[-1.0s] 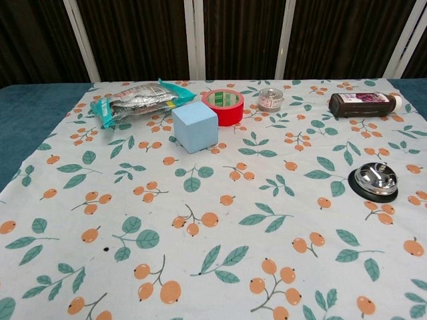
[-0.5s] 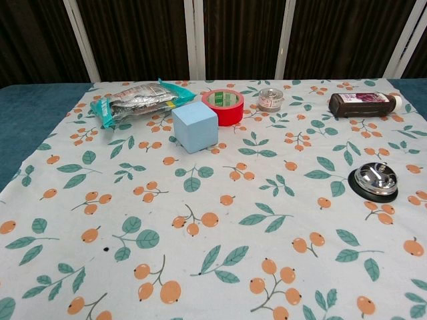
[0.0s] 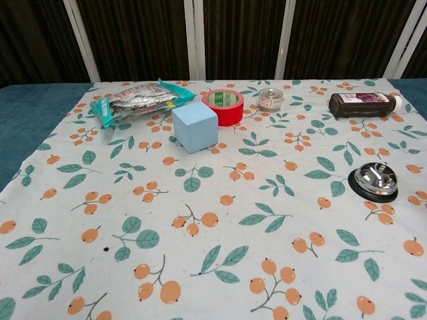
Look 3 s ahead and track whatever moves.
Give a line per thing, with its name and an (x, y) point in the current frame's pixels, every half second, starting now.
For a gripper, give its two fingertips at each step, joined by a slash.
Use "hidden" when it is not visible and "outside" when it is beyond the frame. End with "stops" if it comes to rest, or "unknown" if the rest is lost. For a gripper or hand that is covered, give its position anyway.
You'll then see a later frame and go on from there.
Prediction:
orange-tipped gripper: outside (404, 105)/(405, 103) (374, 129)/(374, 127) (355, 143)/(356, 141) (353, 149)/(354, 147) (370, 88)/(372, 85) outside

